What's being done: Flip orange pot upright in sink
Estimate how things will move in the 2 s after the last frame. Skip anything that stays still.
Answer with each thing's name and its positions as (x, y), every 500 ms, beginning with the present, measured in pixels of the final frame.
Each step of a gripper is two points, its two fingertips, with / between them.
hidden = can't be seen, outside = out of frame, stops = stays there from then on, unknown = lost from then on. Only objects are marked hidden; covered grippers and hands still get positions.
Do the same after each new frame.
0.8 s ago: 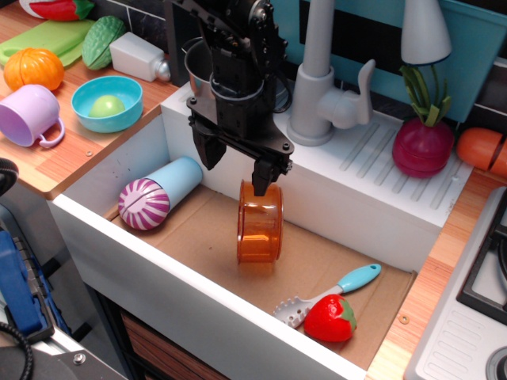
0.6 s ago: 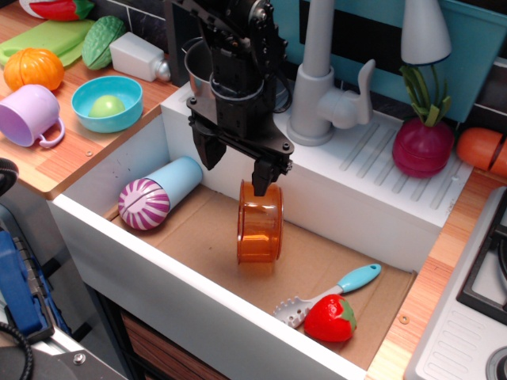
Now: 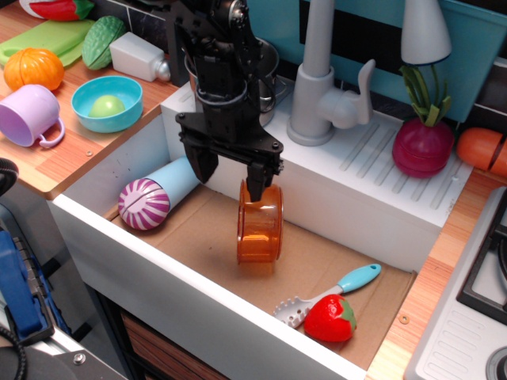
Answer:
transparent orange pot: (260, 222) (259, 219) (256, 214) (248, 219) (244, 228)
black robot gripper: (204, 182)/(255, 201) (208, 193)/(256, 205) (225, 200)/(268, 207) (242, 204)/(271, 208) (253, 205)/(269, 208)

